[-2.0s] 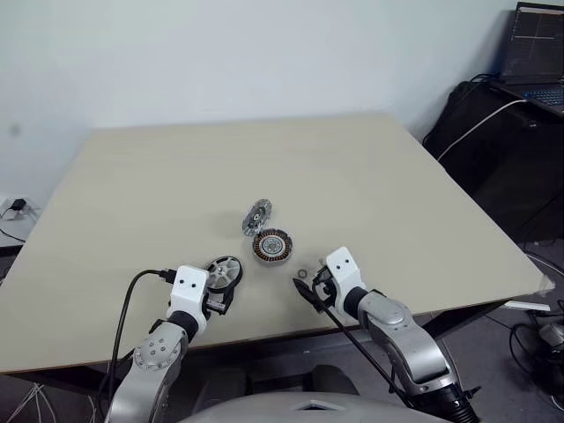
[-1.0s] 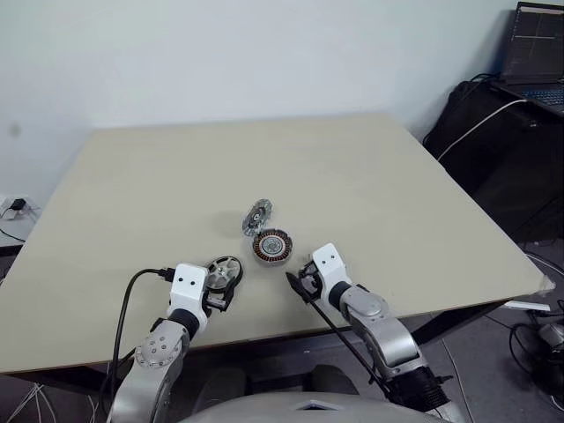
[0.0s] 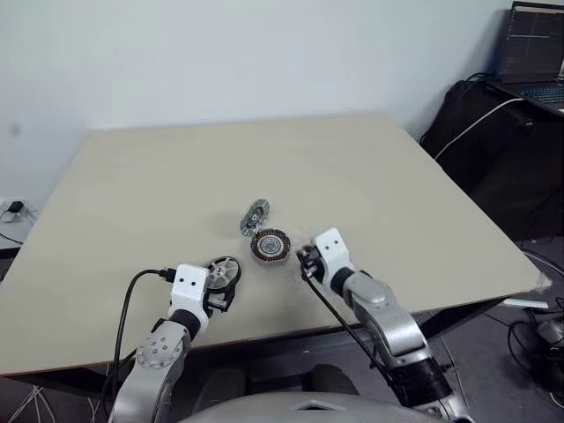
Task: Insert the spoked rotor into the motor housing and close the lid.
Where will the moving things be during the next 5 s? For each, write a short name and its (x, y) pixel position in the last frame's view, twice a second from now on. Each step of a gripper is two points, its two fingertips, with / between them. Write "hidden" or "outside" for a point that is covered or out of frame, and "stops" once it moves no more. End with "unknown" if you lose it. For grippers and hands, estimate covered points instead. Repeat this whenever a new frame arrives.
small metal ring: (300, 256) (272, 247) stops
spoked rotor: (222, 274) (222, 274) (221, 275) (220, 275) (220, 275) (220, 275) (222, 274) (228, 273) (225, 268) (222, 261) (261, 237)
left gripper: (210, 268)/(236, 278) (210, 268)/(236, 278) (210, 269)/(236, 279) (210, 269)/(236, 280) (209, 269)/(236, 280) (209, 271)/(235, 281) (214, 273)/(219, 271) (228, 273)/(233, 271) (219, 268)/(223, 265) (209, 263)/(212, 259) (247, 239)/(250, 235)
right gripper: (297, 255)/(303, 250) (271, 250)/(276, 244) (266, 249)/(271, 242) (265, 248)/(271, 241) (266, 247)/(271, 240) (266, 244)/(273, 235) (269, 244)/(273, 241) (275, 244)/(279, 241) (275, 245)/(279, 242) (275, 246)/(279, 243) (284, 251)/(287, 248)

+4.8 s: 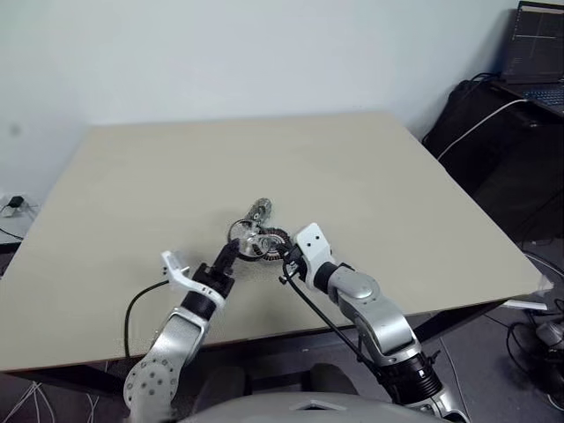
spoked rotor: (248, 240) (280, 233) (272, 244) stops
left gripper: (234, 242)/(238, 239) (265, 234)/(268, 229) (260, 246)/(263, 241) (258, 243)/(261, 239) (260, 241)/(263, 237) (263, 238)/(266, 233) (265, 233)/(268, 227) (265, 238)/(269, 234) (247, 250)/(251, 247) (236, 258)/(240, 256) (240, 256)/(243, 255)
right gripper: (276, 247)/(279, 244) (296, 256)/(300, 255) (303, 263)/(307, 262) (302, 263)/(306, 262) (302, 264)/(305, 262) (301, 264)/(304, 263) (300, 264)/(303, 263) (297, 263)/(300, 262) (278, 249)/(282, 246) (264, 242)/(269, 237) (267, 258)/(278, 237)

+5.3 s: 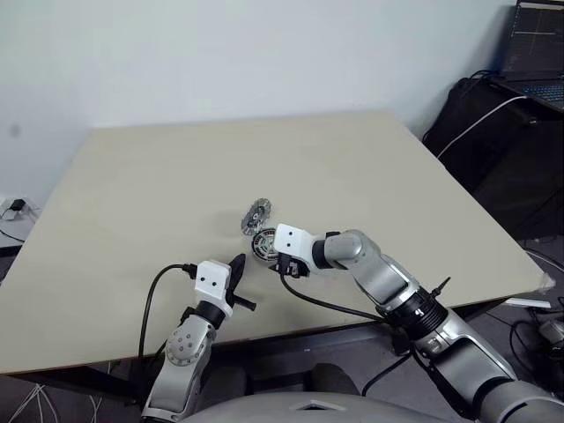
spoked rotor: (271, 244) (273, 244) (279, 246) (293, 255) (292, 267) (291, 274) stops
round motor housing: (271, 247) (273, 247) (279, 248) (293, 257) (292, 269) (291, 276) stops
gray motor lid: (256, 216) (260, 218) (269, 220) (290, 222) (299, 230) (302, 237) (299, 243) (300, 244) (304, 246) (310, 249) (318, 256)
left gripper: (241, 255)/(245, 254) (241, 256)/(244, 255) (239, 259)/(243, 258) (238, 266)/(242, 265) (240, 274)/(243, 273) stops
right gripper: (269, 267)/(284, 237) (270, 265)/(283, 234) (276, 263)/(287, 233) (285, 268)/(302, 240) (277, 271)/(302, 249) (280, 276)/(304, 256) (297, 291)/(310, 261) (307, 292)/(314, 263) (312, 282)/(316, 263) stops

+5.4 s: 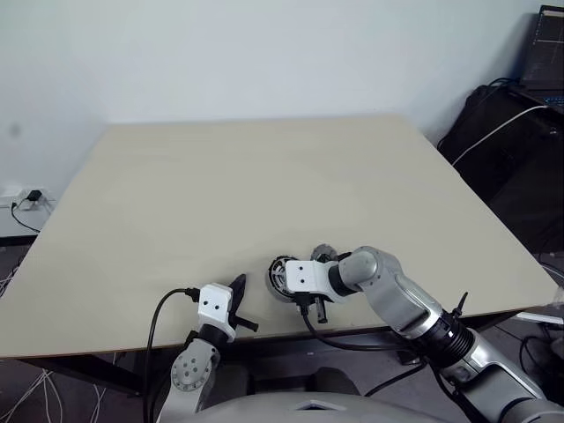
gray motor lid: (324, 262) (313, 260) (313, 263) (310, 263) (307, 265) (295, 265) (289, 272) (285, 276) (282, 279) stops
right gripper: (308, 282)/(312, 267) (278, 282)/(286, 271) (284, 208)/(288, 204) (337, 232)/(342, 228) (310, 254)/(314, 251) (299, 263)/(302, 261) (290, 269)/(295, 261) (285, 271)/(292, 256) (279, 277)/(292, 252) (274, 291)/(289, 258) (272, 292)/(284, 261)

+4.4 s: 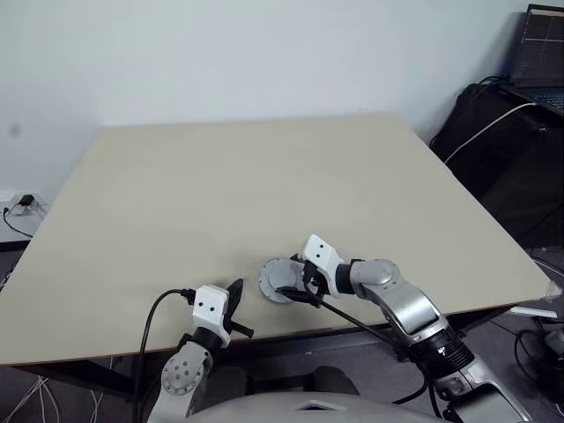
left gripper: (240, 279)/(243, 278) (240, 278)/(243, 278) (240, 279)/(243, 278) (240, 280)/(243, 279) (240, 285)/(243, 284) (239, 284)/(243, 283) (238, 276)/(241, 275) (247, 254)/(250, 255) (267, 261)/(269, 263) (274, 267)/(276, 269) (277, 269)/(279, 271)

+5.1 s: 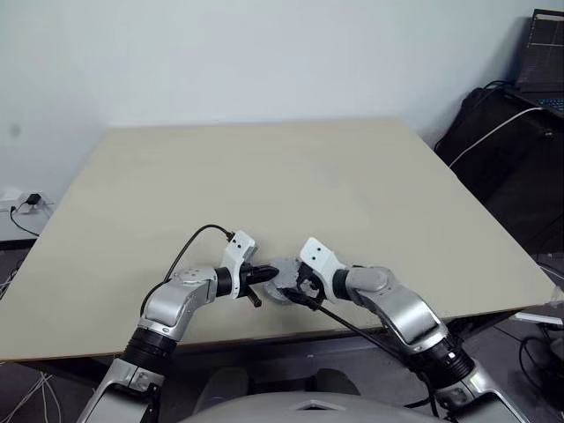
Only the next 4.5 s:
round motor housing: (285, 283) (285, 283) (285, 283) (283, 283) (276, 285) (269, 286) (266, 287) (264, 280) (263, 267) (263, 254)
gray motor lid: (285, 279) (285, 279) (285, 279) (283, 279) (276, 281) (269, 282) (266, 283) (264, 275) (263, 262) (263, 249)
left gripper: (278, 270)/(279, 271) (279, 270)/(280, 271) (279, 270)/(280, 272) (277, 270)/(279, 272) (276, 269)/(278, 271) (275, 267)/(277, 270) (274, 266)/(276, 269) (262, 265)/(264, 267) (242, 263)/(245, 263) (223, 260)/(226, 259)
right gripper: (279, 290)/(295, 260) (293, 285)/(316, 262) (284, 279)/(309, 272) (283, 271)/(289, 269) (279, 276)/(284, 272) (279, 283)/(283, 281) (278, 286)/(282, 284) (277, 278)/(282, 277) (277, 265)/(281, 263) (276, 252)/(280, 250)

